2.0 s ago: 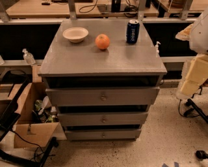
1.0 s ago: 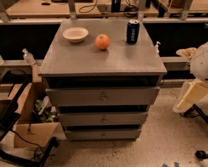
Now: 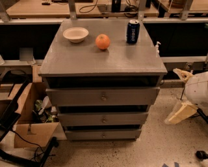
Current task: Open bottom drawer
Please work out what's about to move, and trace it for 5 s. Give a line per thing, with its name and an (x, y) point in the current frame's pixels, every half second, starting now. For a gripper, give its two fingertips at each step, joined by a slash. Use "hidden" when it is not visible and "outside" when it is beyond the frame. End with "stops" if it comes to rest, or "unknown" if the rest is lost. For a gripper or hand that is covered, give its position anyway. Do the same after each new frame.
robot gripper with yellow fingers: (174, 70)/(166, 122) (167, 76)/(160, 124) (161, 83)/(154, 127) (156, 89)/(149, 129) (154, 93)/(146, 131) (152, 98)/(143, 135) (149, 107)/(143, 144) (141, 114)/(139, 149) (136, 117)/(136, 151) (133, 120)/(133, 153) (126, 123)/(128, 155)

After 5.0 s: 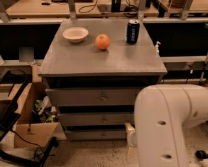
robot gripper with yellow fingers: (126, 123)/(128, 155) (124, 124)/(126, 154) (122, 125)/(124, 153) (120, 126)/(122, 152) (118, 126)/(120, 150) (118, 127)/(118, 144) (118, 129)/(118, 139) (118, 130)/(118, 139) (118, 131)/(118, 139) stops

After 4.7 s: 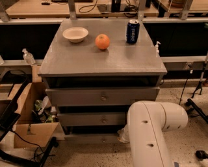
robot gripper with yellow fingers: (118, 131)/(118, 139) (118, 132)/(118, 139) (118, 133)/(118, 140) (118, 134)/(118, 141) (118, 135)/(118, 142) (118, 136)/(118, 143) (118, 137)/(118, 144) stops

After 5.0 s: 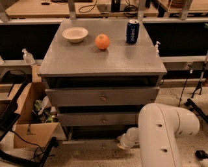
robot gripper with yellow fingers: (118, 138)/(118, 145) (118, 136)/(119, 151) (118, 133)/(120, 156) (118, 132)/(120, 160) (118, 135)/(119, 158) (117, 139)/(117, 155) (117, 141)/(117, 153) (117, 141)/(117, 153) (117, 141)/(117, 153) (117, 141)/(117, 154) (117, 141)/(117, 156)

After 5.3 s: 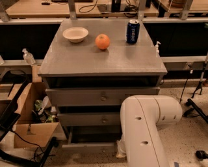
robot gripper with yellow fingers: (117, 141)/(117, 157) (117, 140)/(118, 162) (118, 139)/(120, 166) (117, 141)/(118, 164) (118, 143)/(117, 160) (118, 144)/(117, 157) (118, 144)/(117, 157) (118, 145)/(117, 157) (118, 146)/(117, 157) stops

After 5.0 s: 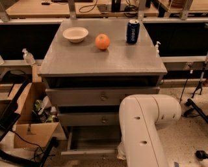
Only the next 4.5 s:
robot gripper with yellow fingers: (118, 147)/(117, 157) (118, 148)/(117, 157) (118, 149)/(117, 157) (118, 149)/(117, 158) (118, 150)/(117, 158) (118, 150)/(117, 159) (118, 150)/(117, 159) (118, 149)/(119, 165) (118, 144)/(120, 166) (119, 143)/(121, 166)

